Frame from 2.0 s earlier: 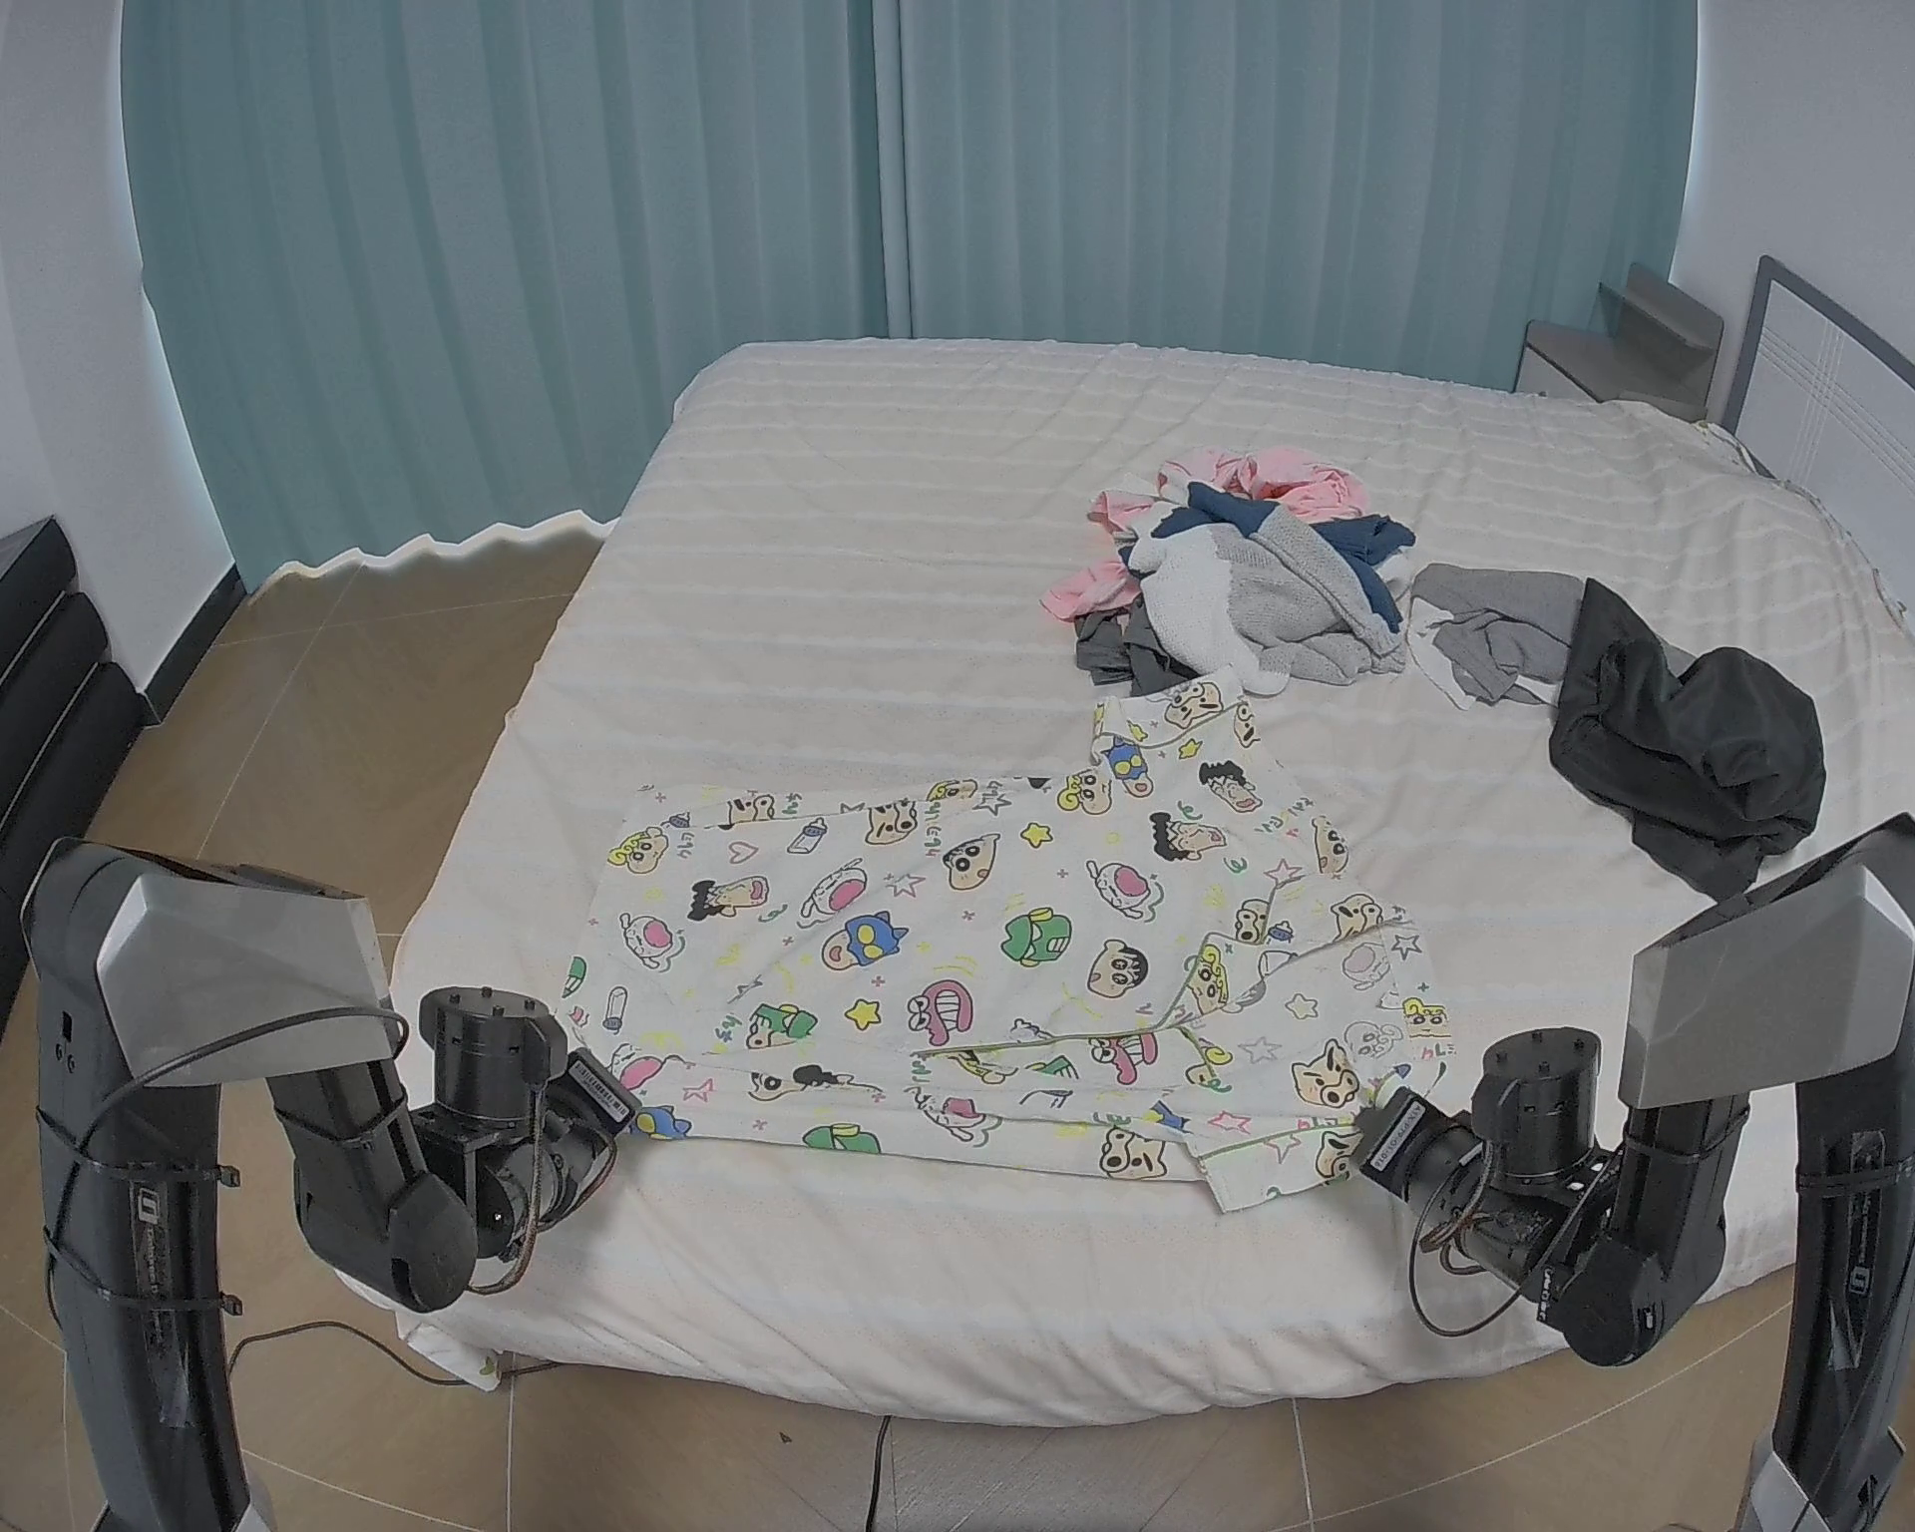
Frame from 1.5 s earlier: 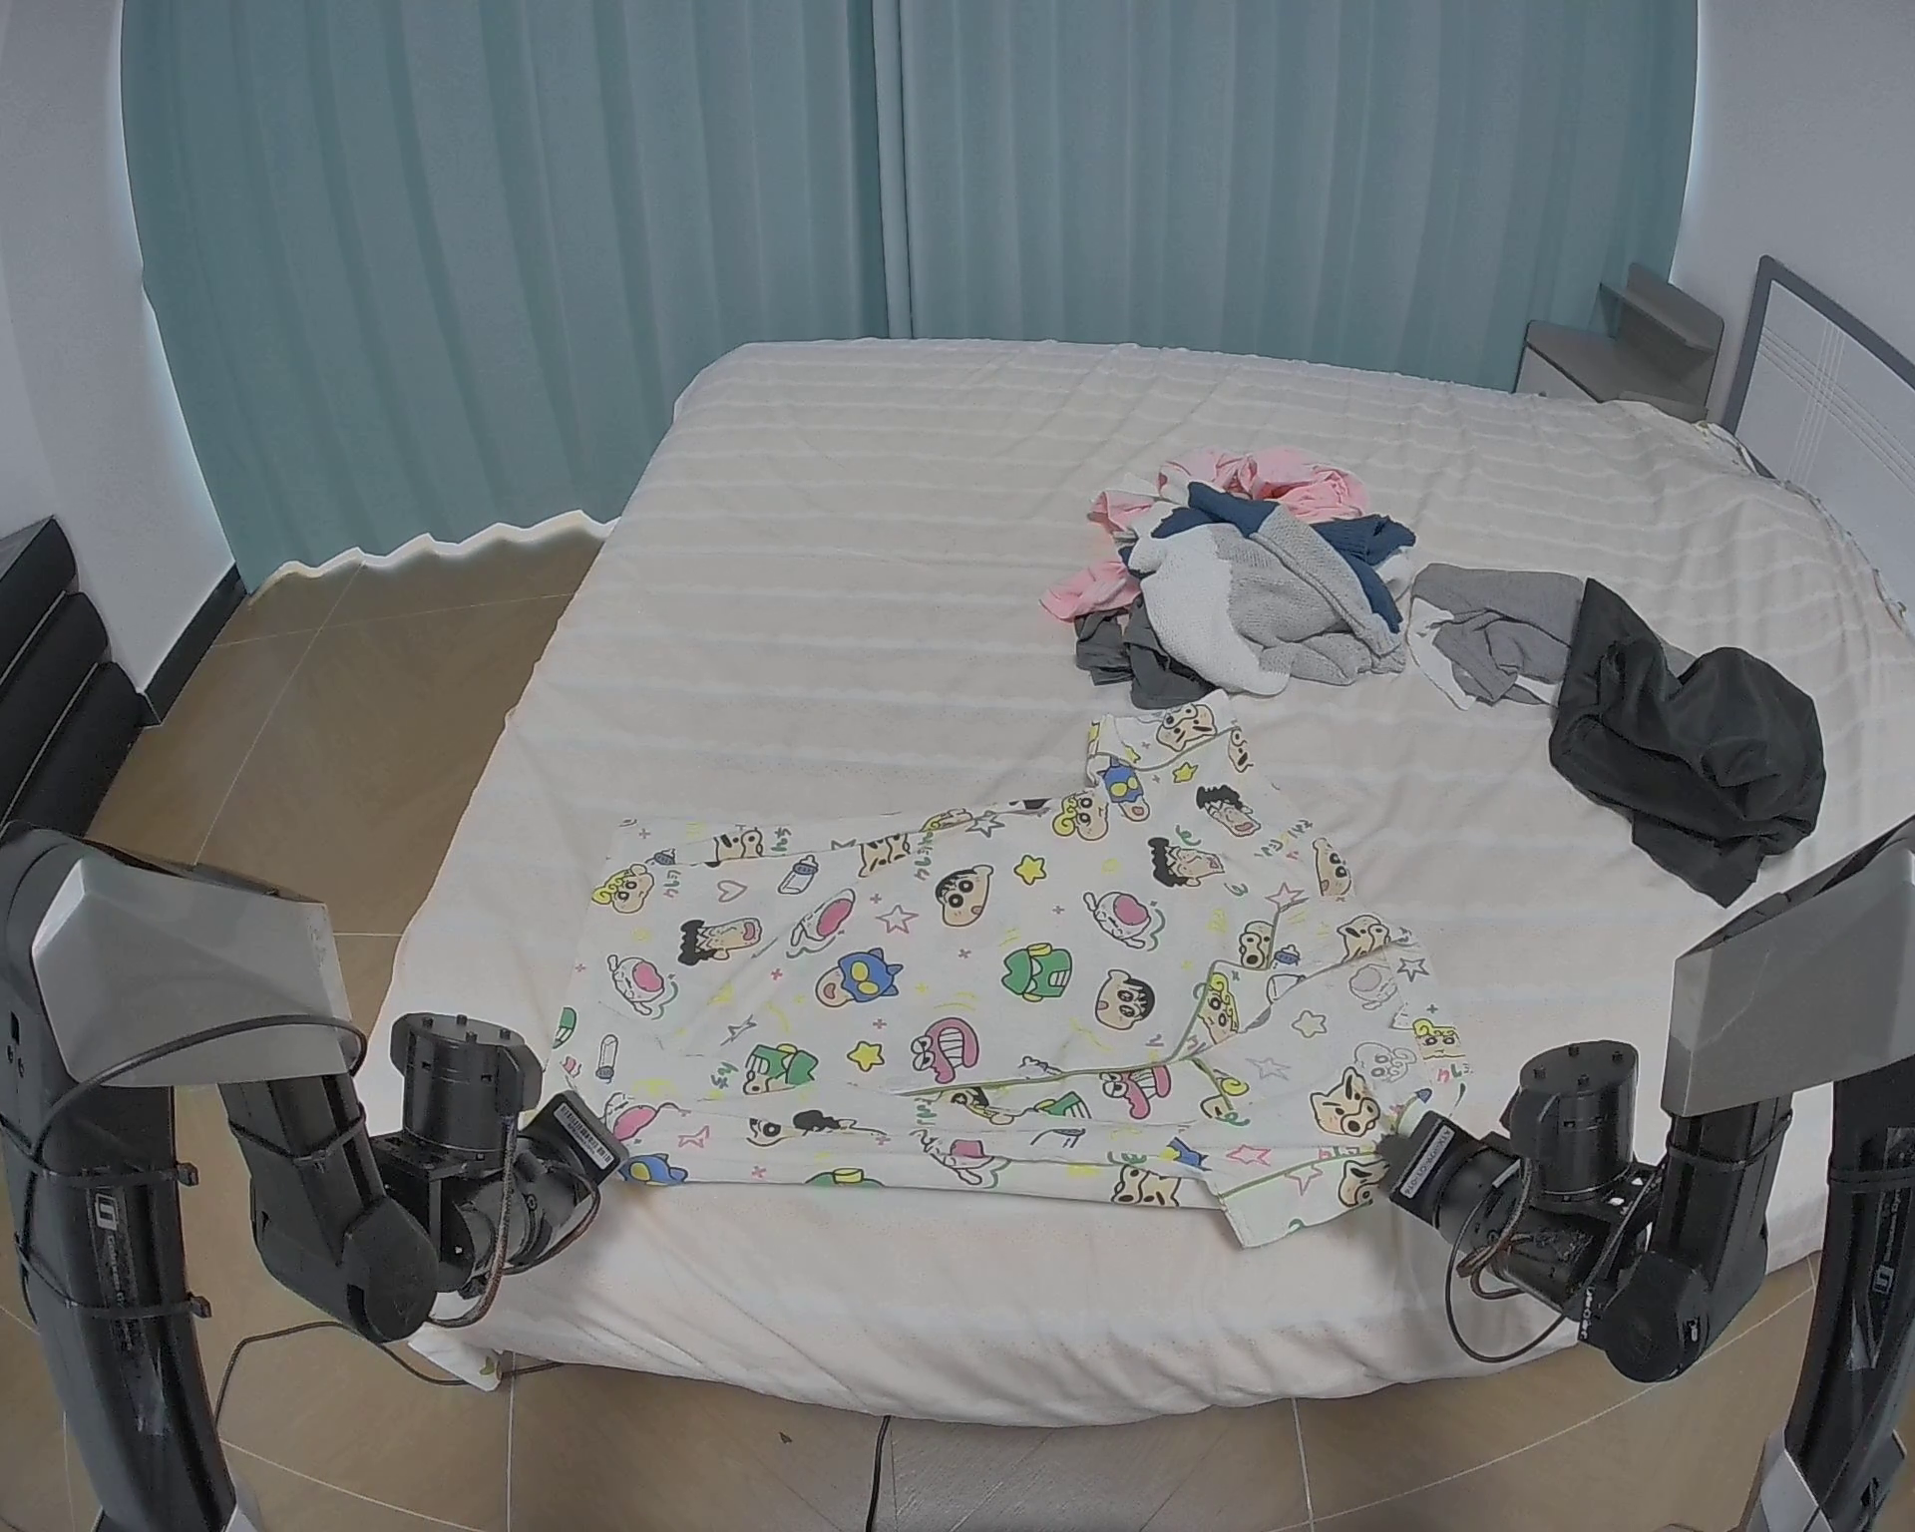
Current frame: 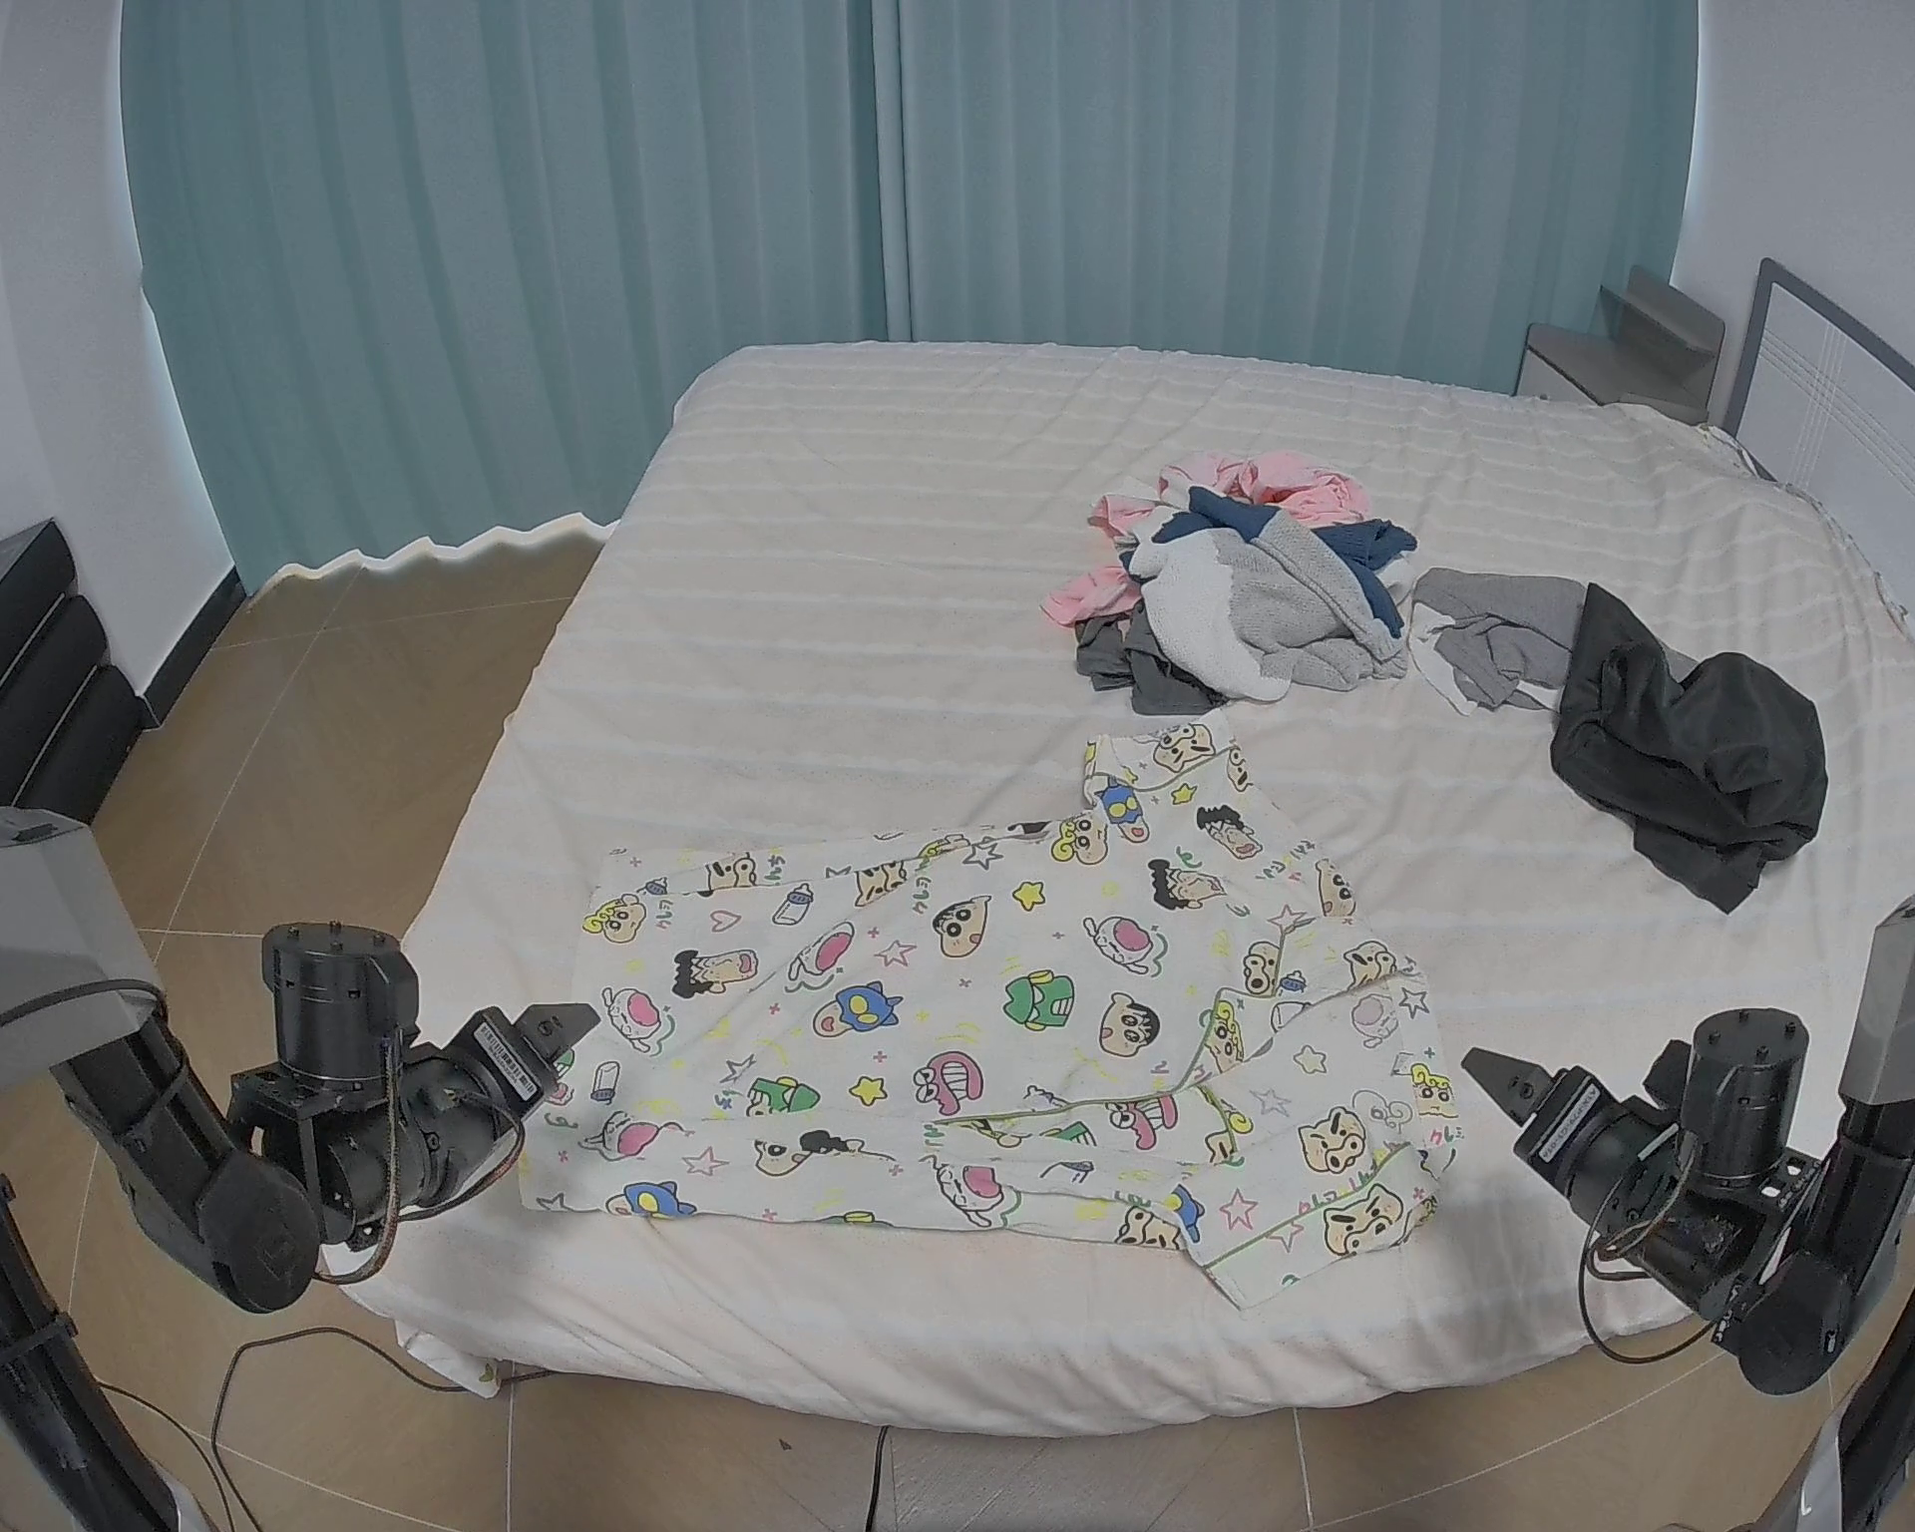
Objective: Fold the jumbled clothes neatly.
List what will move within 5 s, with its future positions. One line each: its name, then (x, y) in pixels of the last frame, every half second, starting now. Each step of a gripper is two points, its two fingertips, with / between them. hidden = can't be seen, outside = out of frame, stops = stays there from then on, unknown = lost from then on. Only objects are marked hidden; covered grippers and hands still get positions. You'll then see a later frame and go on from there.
white cartoon-print shirt: (1017, 1023) (1023, 1136) (1026, 1219) stops
robot's left gripper: (495, 1110)/(583, 1016) (486, 1058)/(592, 989) (490, 1019)/(598, 962) (505, 1031)/(607, 973) (488, 1066)/(593, 1065) (534, 1064)/(631, 1063) (587, 1080)/(661, 1072) (614, 1082)/(619, 1081) (587, 1022)/(592, 1021) (589, 1022)/(594, 1020) (574, 1016)/(579, 1015)
robot's right gripper: (1476, 1044)/(1552, 1120) (1489, 1012)/(1567, 1088) (1442, 1045)/(1527, 1113) (1431, 1065)/(1520, 1131) (1427, 1068)/(1514, 1136) (1410, 1086)/(1501, 1150) (1374, 1033)/(1463, 1087) (1279, 964)/(1380, 1005) (1236, 941)/(1336, 955) (1246, 967)/(1259, 969) (1288, 944)/(1294, 945)

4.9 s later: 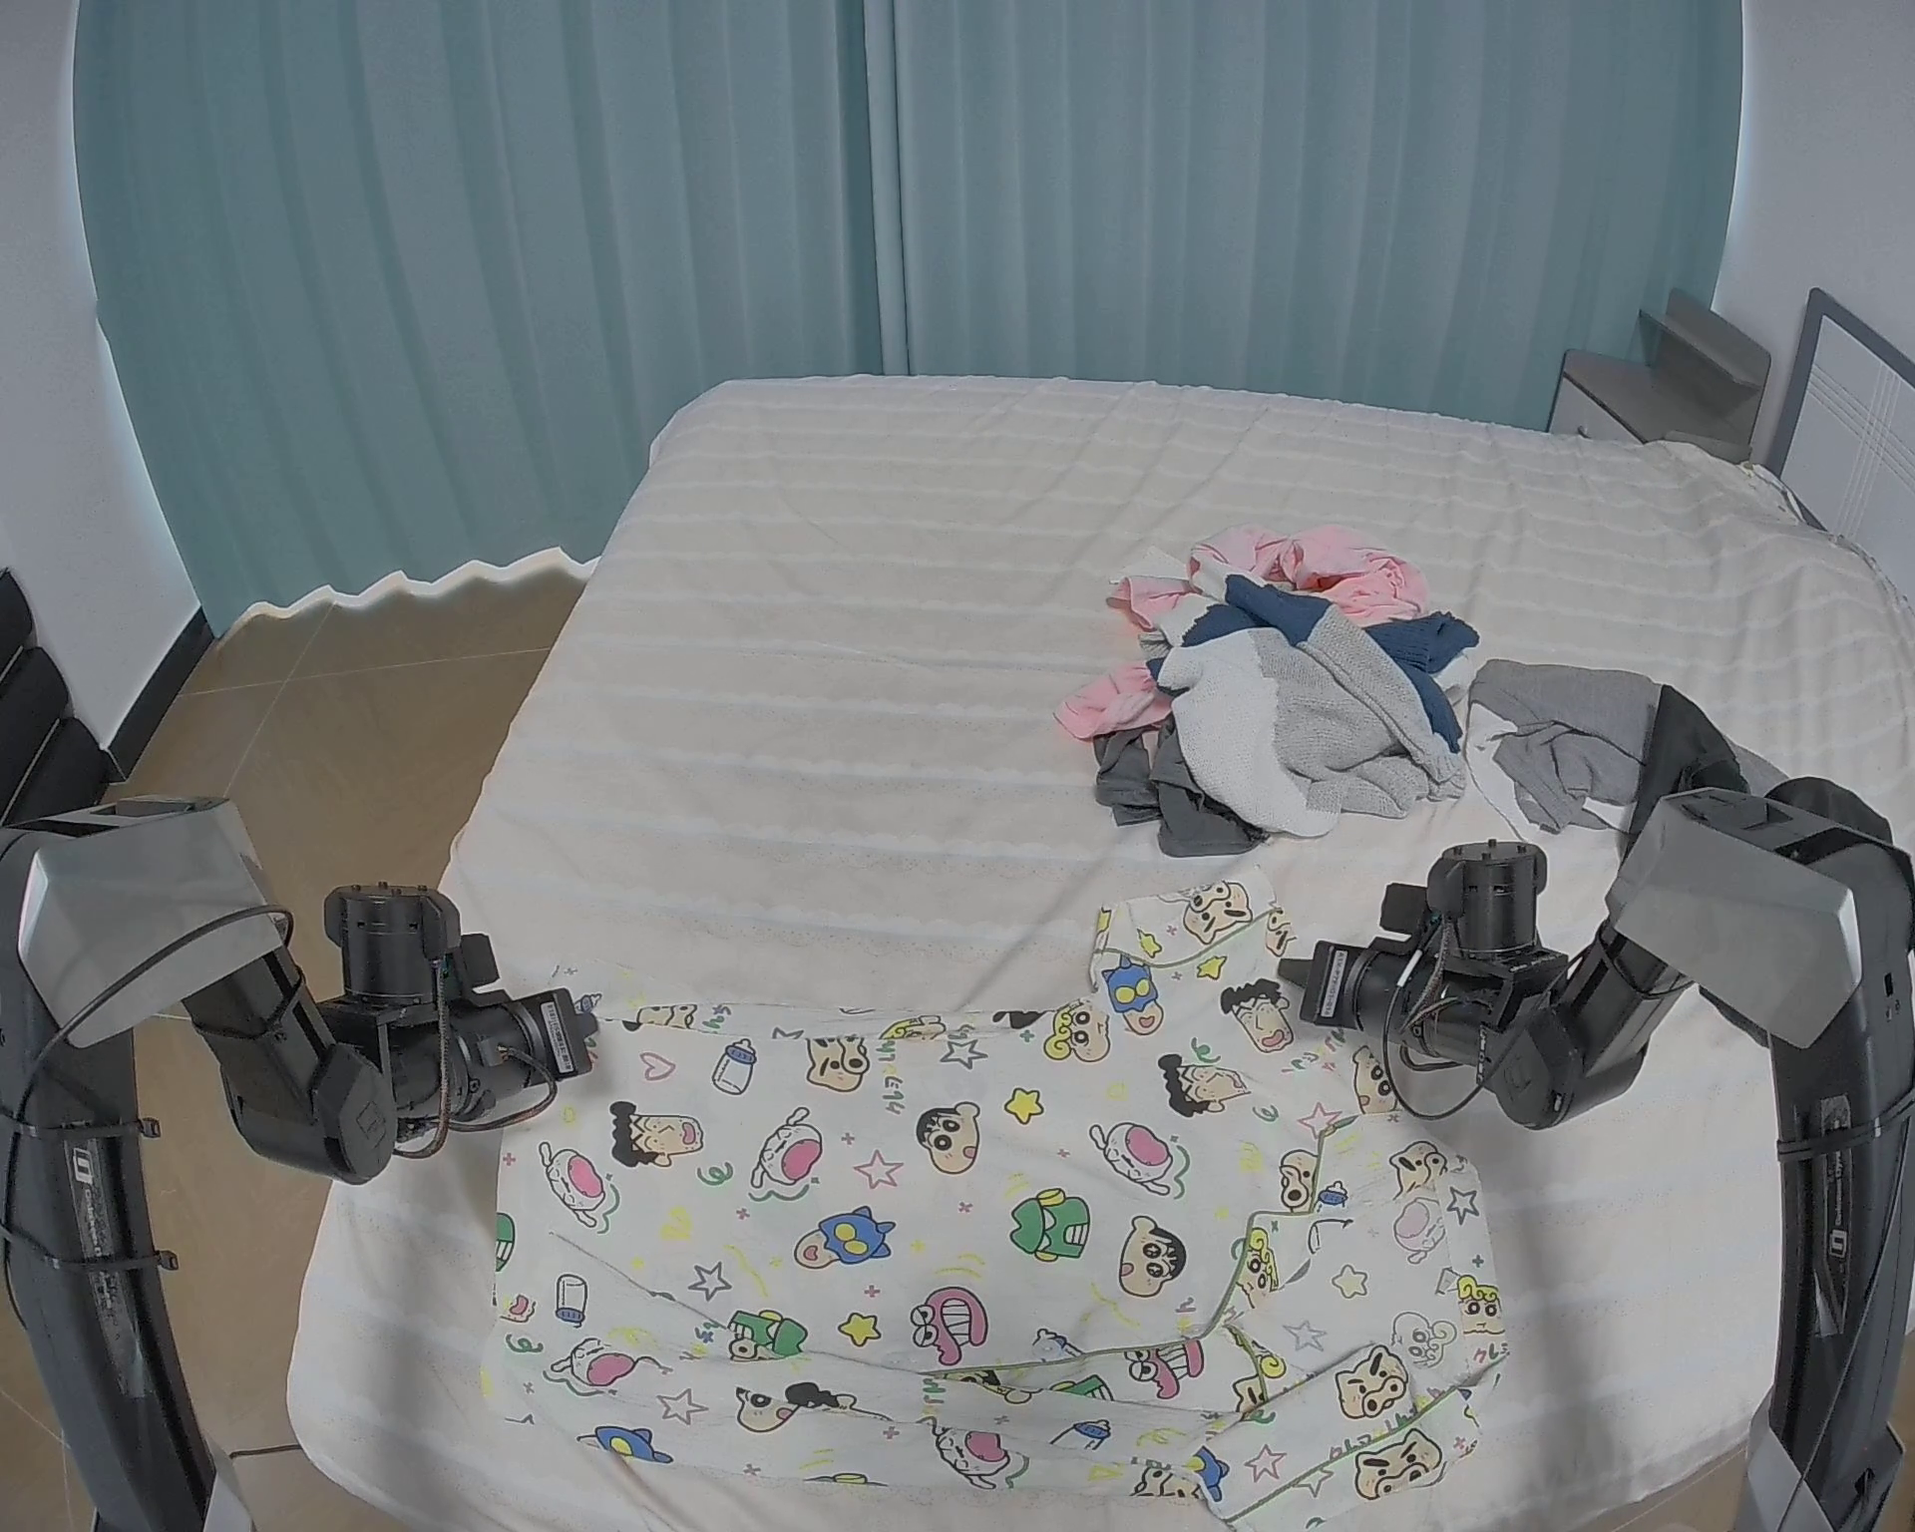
white cartoon-print shirt: (1014, 1227) (1008, 1227) (1008, 1227) (1008, 1227) (1006, 1229) (998, 1254) (1001, 1288) (1008, 1323) (1012, 1344) stops
robot's left gripper: (577, 1017)/(581, 1016) (562, 998)/(567, 997) (566, 996)/(571, 994) (570, 1004)/(575, 1003) (569, 986)/(573, 984) (552, 1022)/(557, 1022) (540, 1118)/(546, 1119) (542, 1194)/(547, 1195) (550, 1274)/(580, 1282) (492, 1260)/(590, 1251) (426, 1182)/(507, 1140)
robot's right gripper: (1281, 952)/(1286, 953) (1305, 948)/(1310, 949) (1258, 929)/(1336, 954) (1192, 975)/(1280, 994) (1251, 972)/(1255, 973) (1284, 1023)/(1287, 1024) (1323, 1127)/(1327, 1127) (1341, 1256)/(1345, 1254) (1347, 1305)/(1351, 1303) (1352, 1257)/(1444, 1233) (1578, 949)/(1670, 994)

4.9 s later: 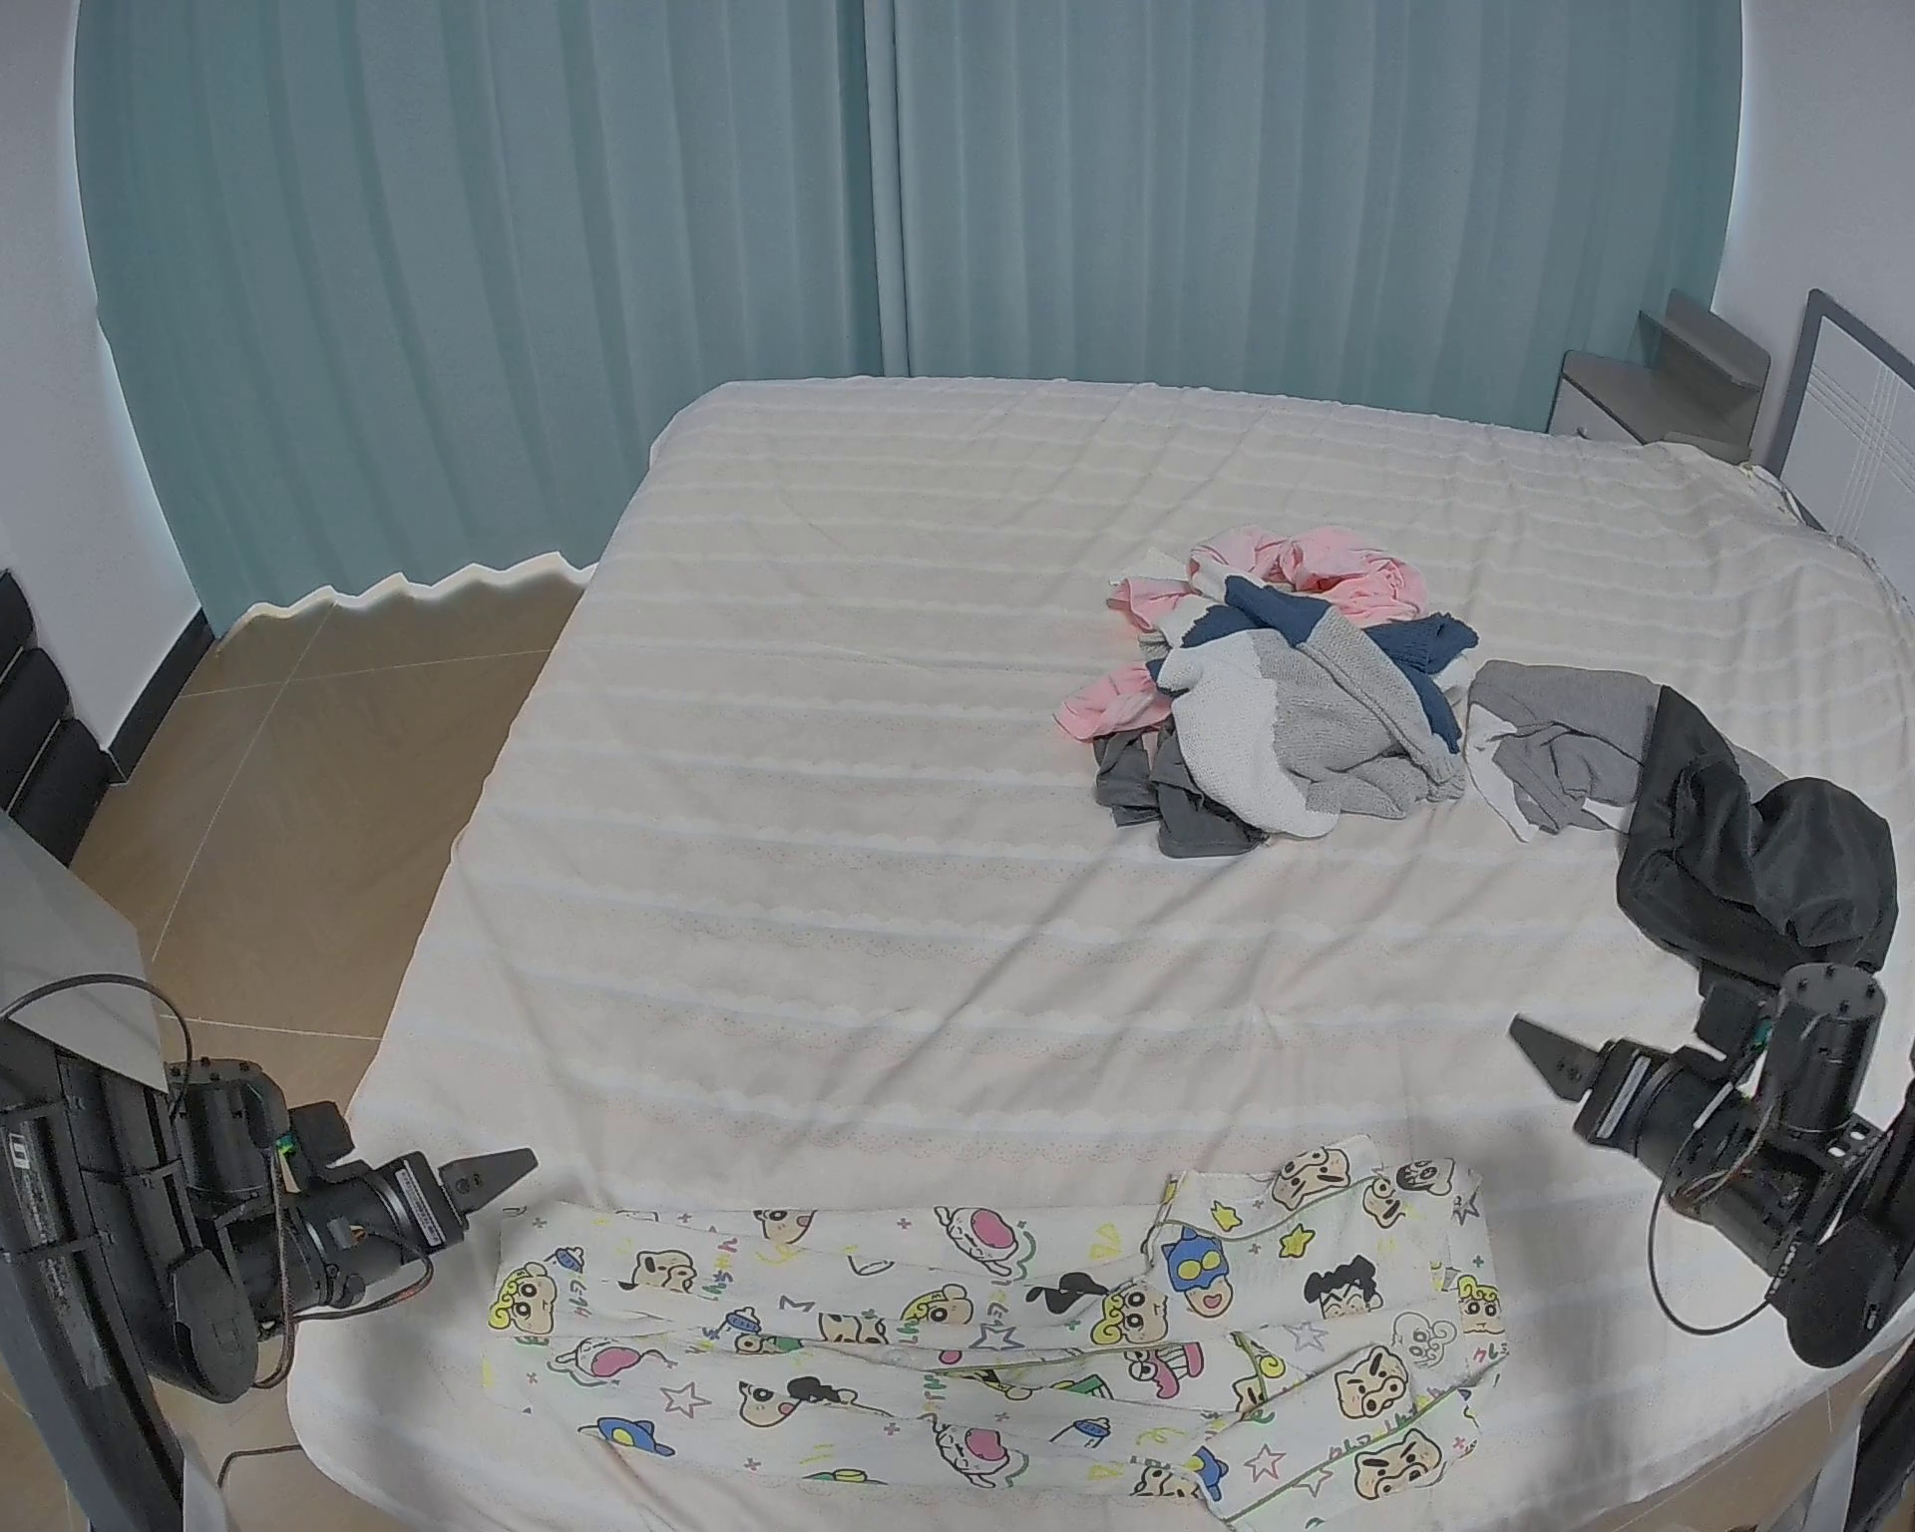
white cartoon-print shirt: (1017, 1344) (1017, 1344) (1017, 1344) (1017, 1344) (1017, 1344) (1017, 1344) (1015, 1344) (991, 1341) (961, 1335) (899, 1318) (803, 1292)
robot's left gripper: (438, 1198)/(522, 1159) (393, 1128)/(478, 1092) (440, 1170)/(536, 1152) (482, 1281)/(588, 1284) (520, 1275)/(628, 1284) (526, 1290)/(613, 1301) (563, 1304)/(570, 1304) (505, 1264)/(512, 1264) (464, 1241)/(470, 1241) (401, 1203)/(407, 1202) (242, 1092)/(246, 1090)
robot's right gripper: (1521, 1010)/(1617, 1041) (1684, 917)/(1768, 966) (1712, 988)/(1786, 953) (1763, 976)/(1822, 930) (1770, 979)/(1827, 931) (1776, 975)/(1831, 926) stops

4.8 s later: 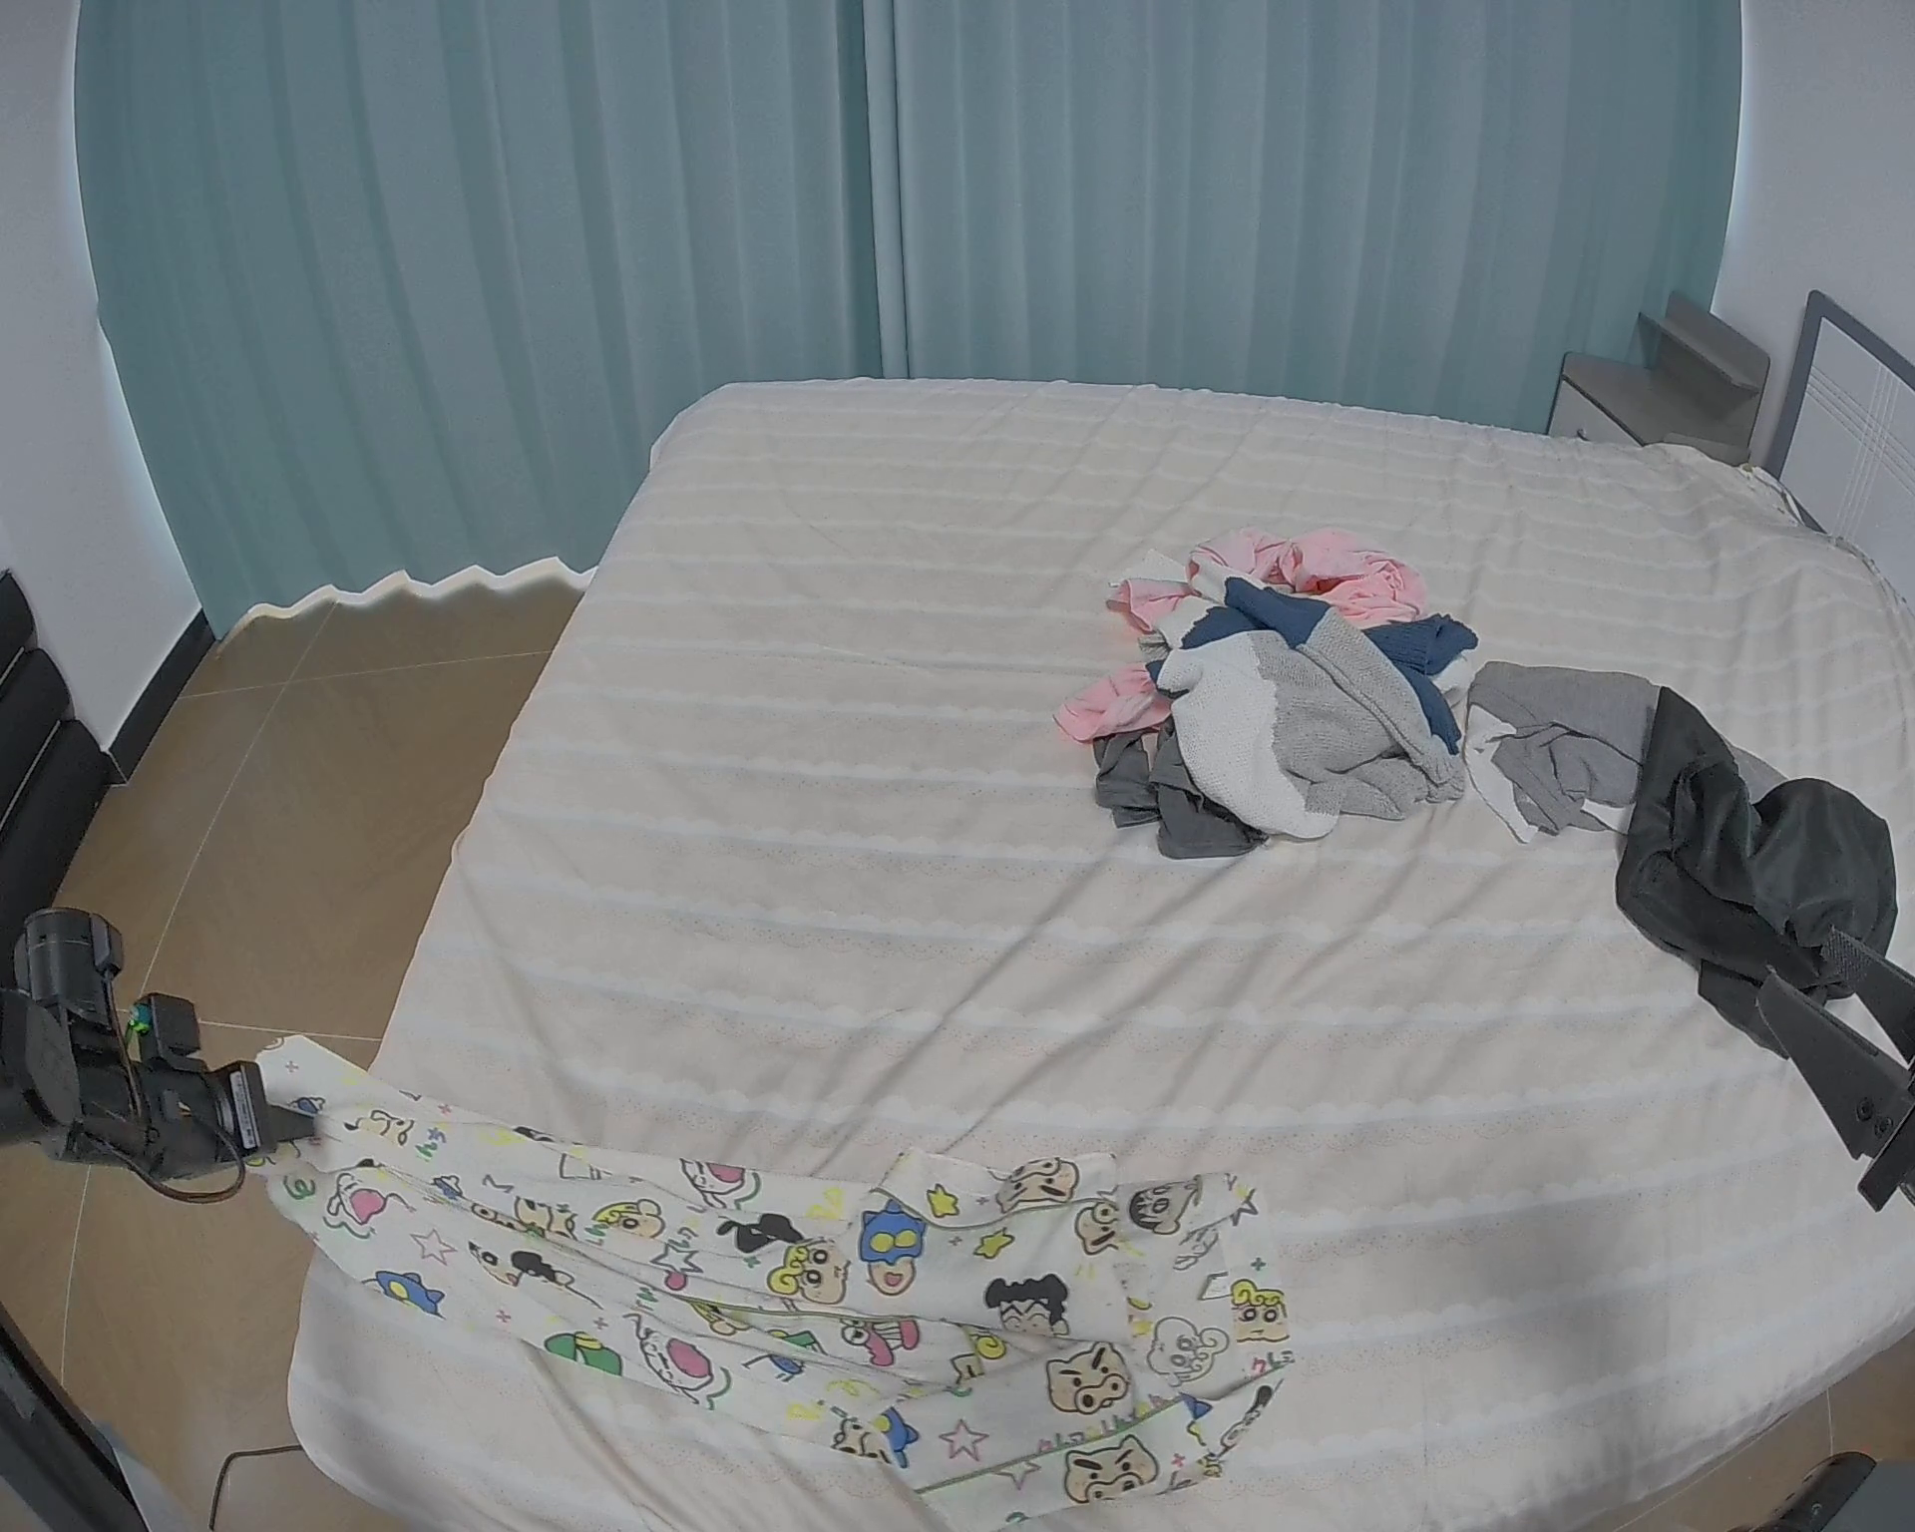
white cartoon-print shirt: (826, 1299) (767, 1281) (709, 1263) (738, 1260) (786, 1260) (813, 1281) stops
robot's left gripper: (298, 1129)/(303, 1128) (173, 1046)/(178, 1043) (258, 1039)/(264, 1037) (464, 1025)/(472, 1023) (782, 1055)/(792, 1053) (900, 1098)/(910, 1095) (928, 1140)/(939, 1137) (856, 1142)/(1022, 1098) (866, 974)/(1030, 884) (627, 1068)/(760, 990) (464, 1160)/(544, 1086)
robot's right gripper: (1782, 965)/(1839, 926) (1782, 965)/(1839, 926) (1783, 965)/(1839, 925) (1783, 965)/(1840, 925) (1784, 965)/(1840, 925) (1782, 966)/(1839, 927) (1779, 970)/(1836, 930) (1775, 976)/(1834, 935) (1739, 1033)/(1800, 979) (1633, 1071)/(1669, 1028) (1120, 1080)/(1229, 1072)

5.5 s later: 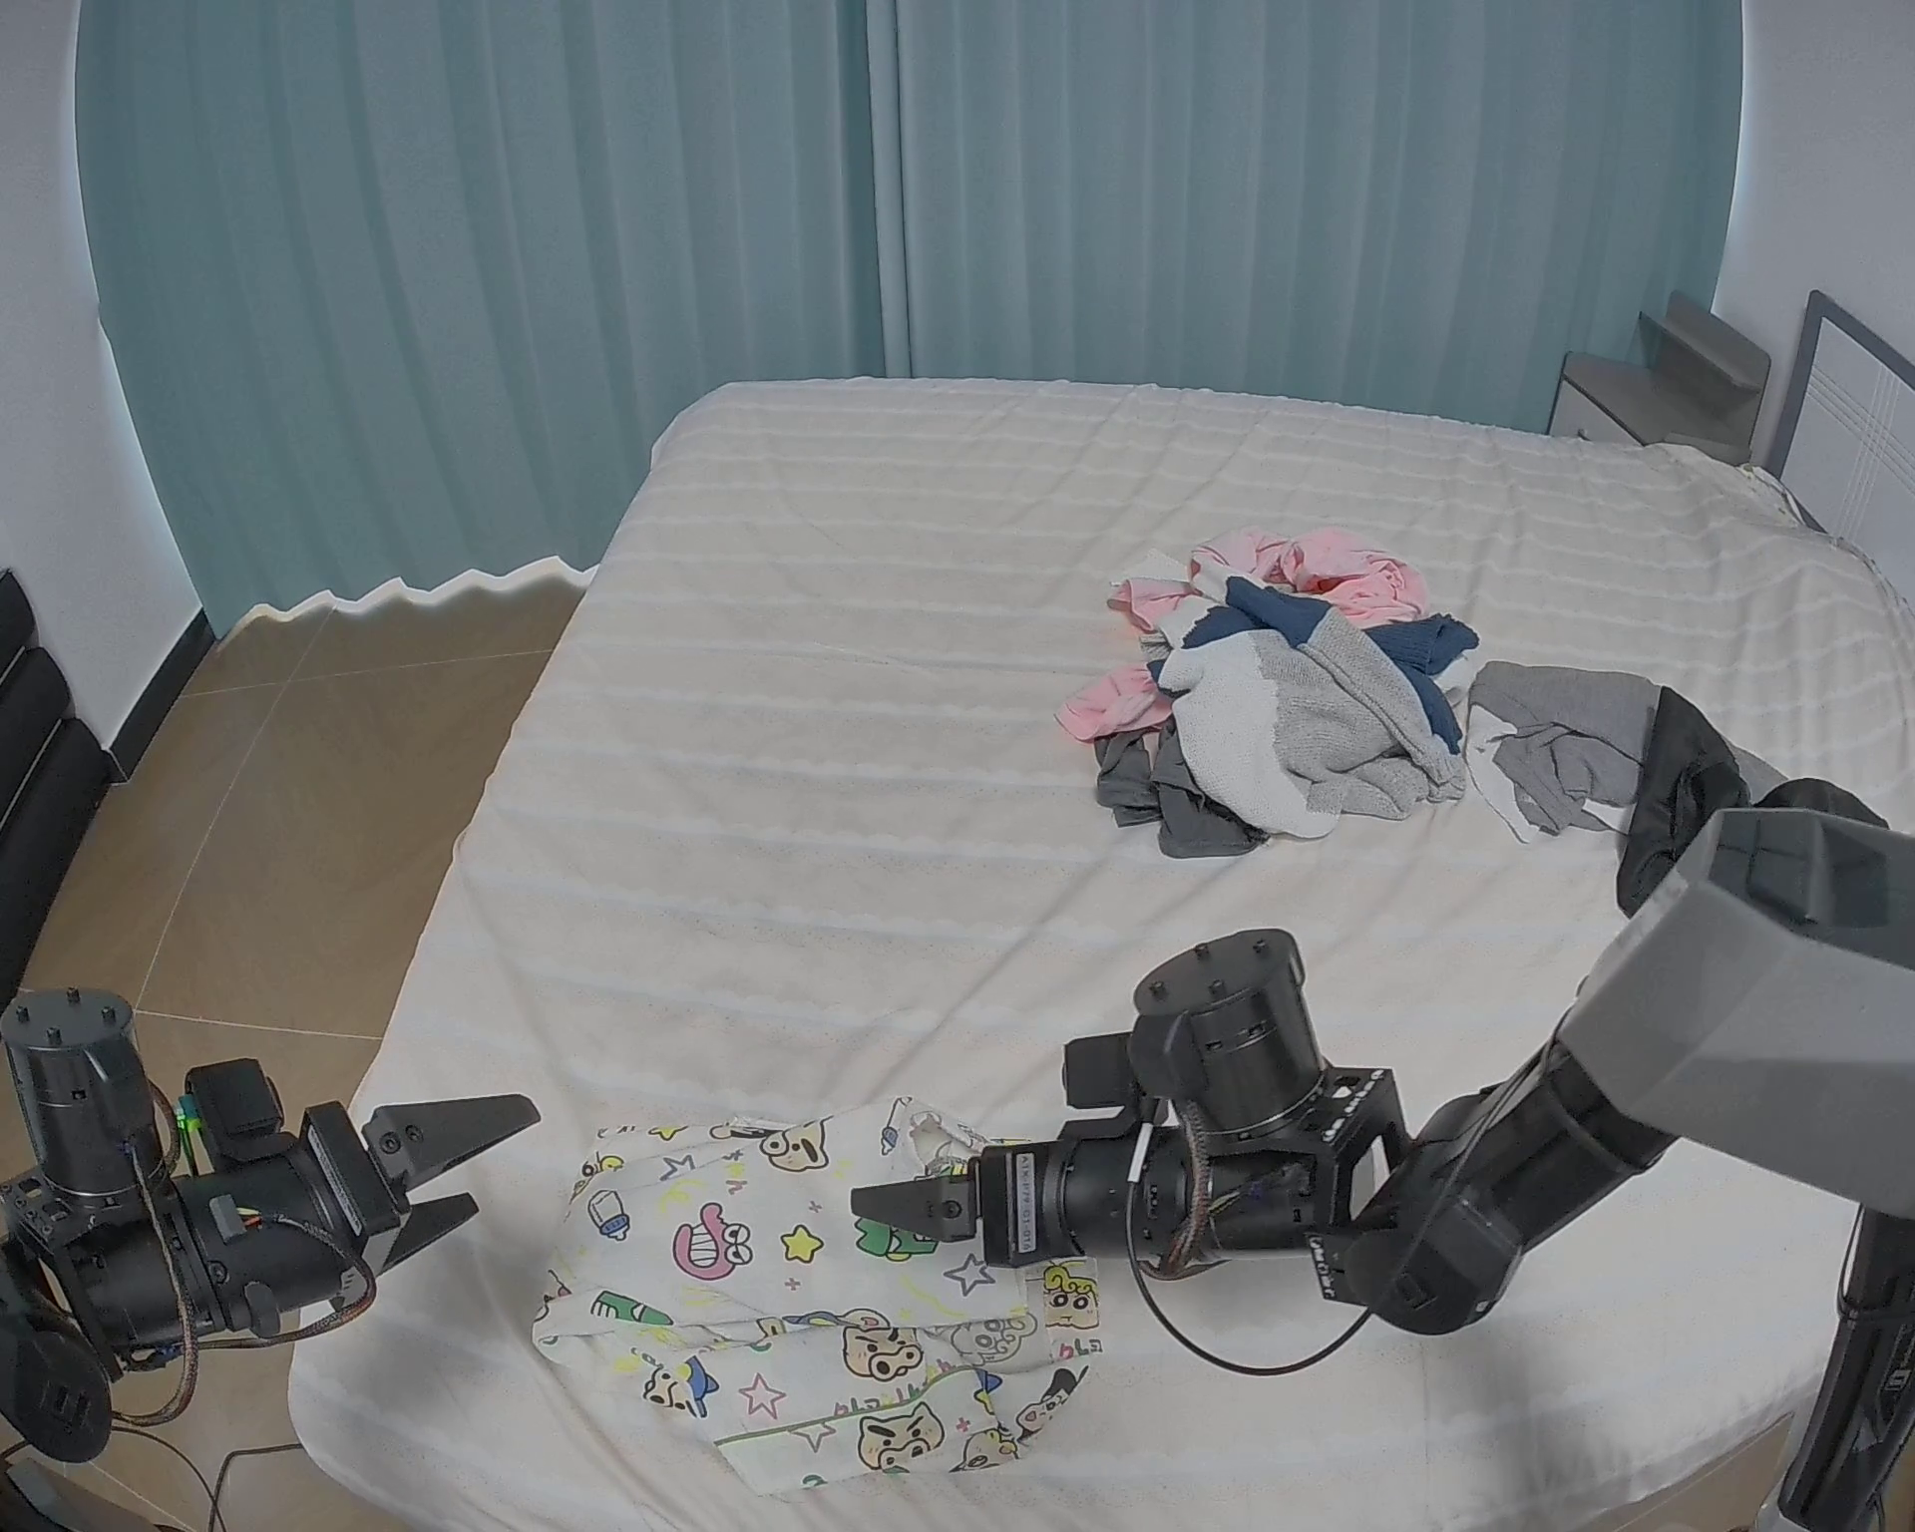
white cartoon-print shirt: (823, 1284) (907, 1292) (939, 1317) stops
robot's left gripper: (464, 1201)/(517, 1113) (461, 1205)/(514, 1115) (463, 1209)/(518, 1120) (465, 1210)/(520, 1121) (467, 1212)/(522, 1123) (468, 1215)/(524, 1125) (471, 1219)/(528, 1129) (479, 1164)/(542, 1070) (514, 1185)/(620, 1177) (610, 1225)/(706, 1242) (684, 1232)/(781, 1244)
robot's right gripper: (853, 1180)/(988, 1166) (843, 1212)/(979, 1193) (942, 1187)/(1076, 1147) (986, 1235)/(1089, 1198) (1086, 1242)/(1092, 1241) (1127, 1270)/(1132, 1269) (1138, 1317)/(1144, 1316) (1168, 1316)/(1174, 1315) (1151, 1300)/(1268, 1285) (1119, 1275)/(1234, 1266) (1091, 1288)/(1207, 1279)

